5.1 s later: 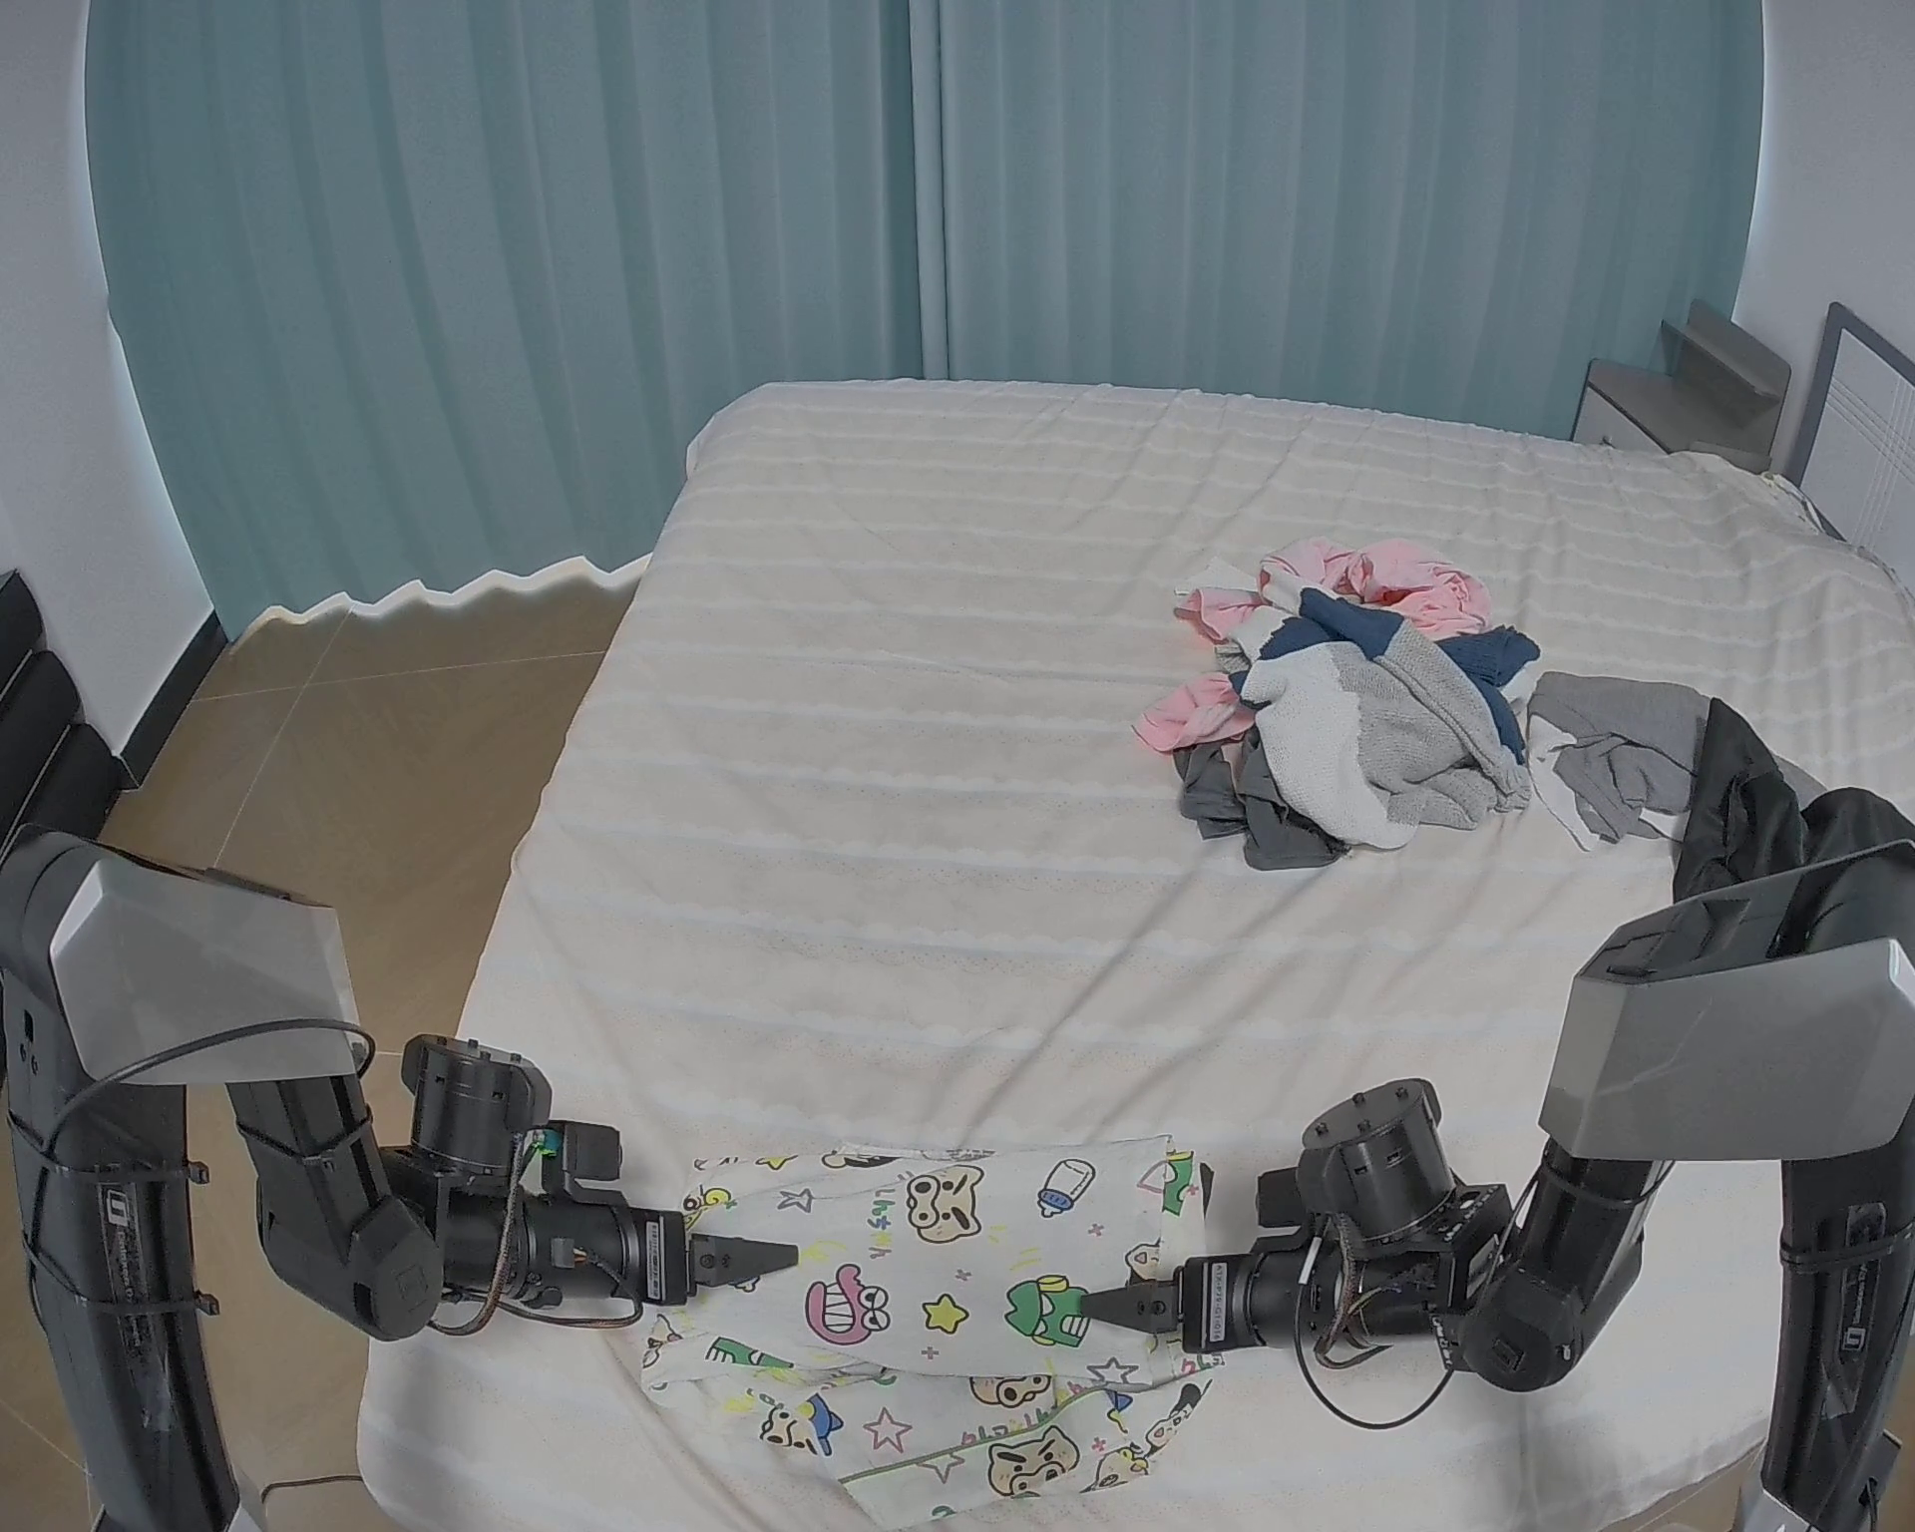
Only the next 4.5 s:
white cartoon-print shirt: (939, 1320) (931, 1317) (922, 1314) (933, 1283) (967, 1250) (1006, 1262) (1059, 1274) (1072, 1305) (1071, 1339) (1062, 1363)
robot's left gripper: (689, 1235)/(786, 1247) (717, 1241)/(815, 1243) (779, 1251)/(787, 1252) (779, 1221)/(790, 1221) (817, 1173)/(828, 1171) (851, 1190)/(862, 1189) (922, 1211)/(934, 1209) (941, 1244)/(953, 1243) (921, 1310)/(933, 1309) (894, 1321)/(934, 1318)
robot's right gripper: (1083, 1287)/(1199, 1278) (1003, 1271)/(1128, 1262) (1047, 1247)/(1056, 1247) (1066, 1209)/(1075, 1210) (1091, 1195)/(1100, 1196) (1122, 1198)/(1132, 1198) (1177, 1214)/(1186, 1215) (1214, 1220)/(1222, 1221) (1223, 1273)/(1232, 1273) (1209, 1301)/(1242, 1305)

